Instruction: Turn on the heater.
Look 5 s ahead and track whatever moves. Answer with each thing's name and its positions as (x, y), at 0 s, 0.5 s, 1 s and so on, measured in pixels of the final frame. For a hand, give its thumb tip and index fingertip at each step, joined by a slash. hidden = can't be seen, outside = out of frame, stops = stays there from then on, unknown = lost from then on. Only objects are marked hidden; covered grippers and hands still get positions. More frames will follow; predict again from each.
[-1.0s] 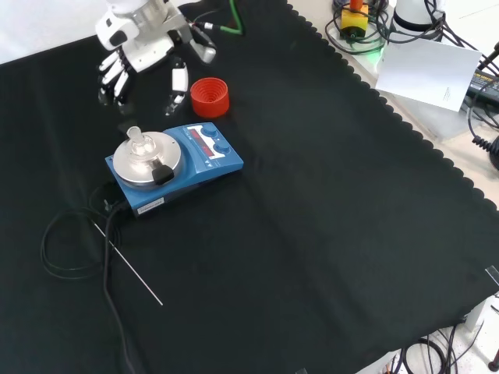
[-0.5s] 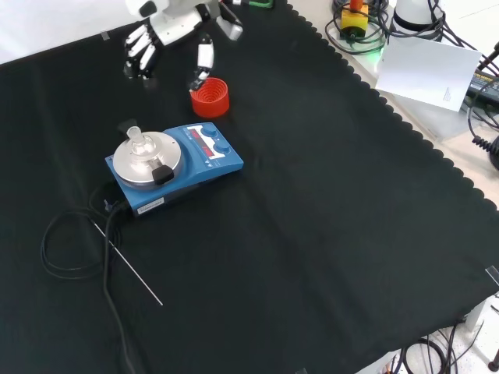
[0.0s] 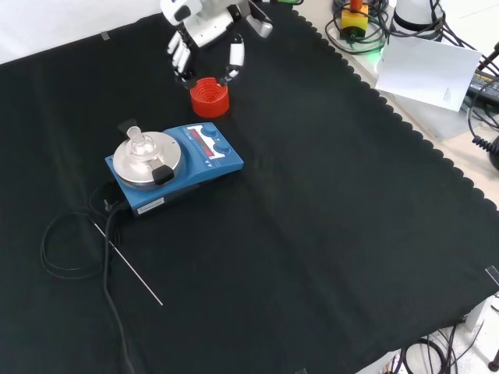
five-fingered robot hand: (221, 83)/(189, 86) (230, 96)/(201, 101) (239, 109)/(213, 117) (243, 115)/(218, 126) (246, 121)/(219, 134) (246, 121)/(218, 136) (246, 124)/(218, 139) (244, 125)/(216, 140) stops

